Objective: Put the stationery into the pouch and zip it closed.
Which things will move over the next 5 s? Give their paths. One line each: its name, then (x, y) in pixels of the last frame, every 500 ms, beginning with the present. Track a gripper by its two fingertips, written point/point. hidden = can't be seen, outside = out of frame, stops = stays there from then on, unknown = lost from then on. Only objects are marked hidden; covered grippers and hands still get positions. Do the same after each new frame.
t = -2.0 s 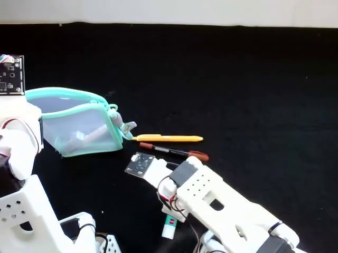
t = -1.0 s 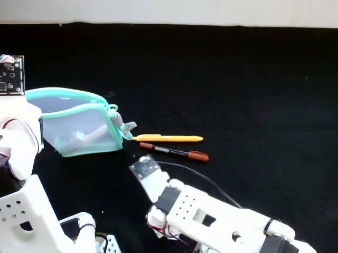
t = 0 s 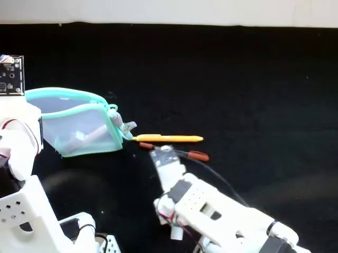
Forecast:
green and white glue stick: (178, 219) (178, 196) (152, 83) (90, 58) (72, 79) (59, 100) (62, 116) (64, 132) (65, 135) stops
right gripper: (173, 214)/(184, 215) (172, 188)/(184, 188) (146, 69)/(162, 71) (80, 45)/(106, 42) (63, 67)/(87, 63) (55, 87)/(75, 78) (84, 96)/(94, 72) (113, 105)/(113, 66) (151, 110)/(179, 94) (182, 119)/(236, 117) (173, 147)/(207, 91)

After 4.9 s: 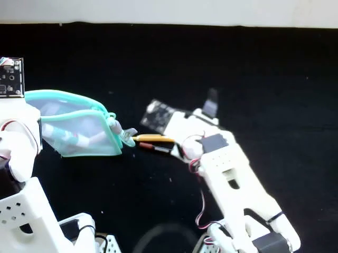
orange pen: (167, 139) (167, 138) (167, 137) (163, 97) (124, 63) (63, 49) (40, 55) (44, 74) (49, 93) hidden hidden
right gripper: (176, 146)/(213, 90) (167, 146)/(193, 94) (167, 142)/(178, 117) (164, 105)/(170, 99) (123, 75)/(133, 69) (62, 63)/(73, 55) (39, 68)/(51, 59) (41, 84)/(52, 75) (44, 100)/(54, 90) (45, 106)/(69, 86) (45, 106)/(92, 67)

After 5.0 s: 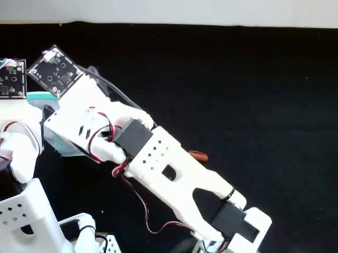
black marker with brown cap: (174, 152) (174, 152) (174, 152) (174, 151) (173, 151) (133, 111) (94, 71) (58, 39) (40, 41) (26, 46) (34, 68)
right gripper: (45, 106)/(92, 67) (107, 120)/(137, 94) (170, 133)/(181, 121) (162, 152)/(172, 137) (160, 153)/(163, 144) (120, 107)/(127, 100) (81, 61)/(92, 56) (46, 25)/(59, 21) (26, 30)/(38, 24) (11, 39)/(23, 31) (21, 65)/(32, 57)

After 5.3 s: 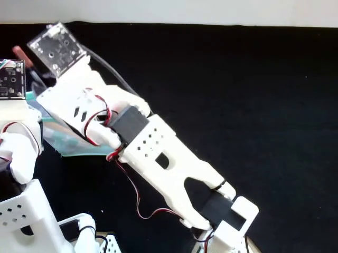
translucent teal zipper pouch: (72, 123) (72, 123) (73, 123) (74, 121) (73, 123) (72, 123) (72, 124) (72, 123) (72, 122) (71, 126) (83, 122)
orange pen: (68, 132) (68, 132) (68, 132) (70, 132) hidden (68, 135) (68, 136) (68, 136) (68, 136) (68, 138) (77, 134)
black marker with brown cap: (43, 85) (53, 100) (68, 116) (82, 109) hidden (88, 122) (86, 123) (86, 122) (79, 122) (70, 130) (78, 126)
left gripper: (25, 116)/(24, 110) (27, 115)/(26, 109) (27, 115)/(26, 109) (27, 115)/(26, 109) (24, 115)/(23, 109) (24, 115)/(23, 109) (23, 116)/(22, 110) (24, 116)/(23, 110) (24, 116)/(23, 110) (22, 116)/(21, 110) (42, 104)/(40, 98)
right gripper: (33, 83)/(43, 75) (40, 95)/(51, 85) (42, 98)/(92, 62) (72, 83)/(134, 49) (48, 99)/(111, 55) (79, 69)/(154, 44) (95, 91)/(161, 63) (89, 92)/(154, 61) (70, 93)/(130, 57) (50, 101)/(107, 64) (85, 105)/(144, 62)

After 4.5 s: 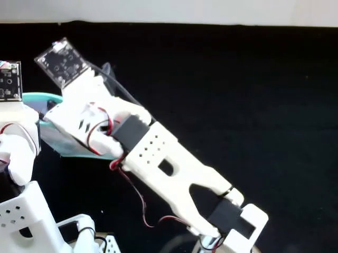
translucent teal zipper pouch: (71, 126) (83, 122) (95, 119) (115, 125) (116, 127) (91, 118) (87, 117) (84, 117) stops
orange pen: (68, 138) (77, 134) (87, 130) (101, 135) (104, 136) (87, 129) (84, 130) (82, 130) stops
black marker with brown cap: (70, 130) (78, 126) (87, 123) hidden hidden (86, 122) (85, 122) stops
left gripper: (22, 116)/(21, 110) (42, 104)/(40, 98) (62, 93)/(60, 85) (99, 85)/(97, 78) (106, 85)/(104, 78) (61, 88)/(59, 81) (52, 90)/(51, 83) (44, 92)/(42, 85) (40, 93)/(39, 86) stops
right gripper: (50, 101)/(107, 64) (85, 105)/(144, 62) (120, 110)/(181, 61) (137, 122)/(193, 74) (132, 119)/(191, 91) (136, 84)/(202, 70) (137, 121)/(193, 102) (138, 157)/(184, 134) (132, 168)/(174, 146) (123, 156)/(161, 137) (122, 149)/(150, 134)

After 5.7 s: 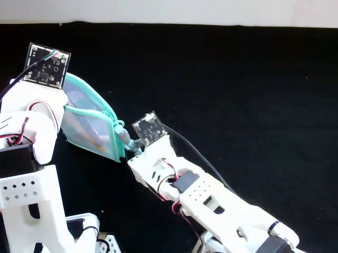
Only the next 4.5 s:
translucent teal zipper pouch: (82, 116) (83, 116) (83, 116) (87, 116) (100, 119) (116, 122) (123, 125) (119, 129) (124, 125) (132, 119)
orange pen: (81, 130) (81, 130) (82, 130) (85, 131) hidden hidden hidden hidden hidden (130, 131)
black marker with brown cap: (82, 123) (83, 123) (83, 123) (87, 124) hidden hidden hidden hidden hidden (132, 121)
left gripper: (40, 93)/(39, 86) (40, 93)/(39, 86) (40, 94)/(39, 87) (49, 91)/(47, 83) (78, 84)/(76, 77) (112, 84)/(110, 77) (126, 87)/(124, 80) (99, 89)/(97, 81) (90, 99)/(87, 91) (88, 111)/(83, 103)
right gripper: (128, 149)/(136, 142) (147, 127)/(155, 121) (157, 78)/(166, 72) (121, 41)/(131, 30) (97, 24)/(104, 8) (97, 12)/(105, 0) (98, 3)/(107, 0) (121, 0)/(131, 0) (128, 0)/(138, 0) (129, 0)/(140, 0)

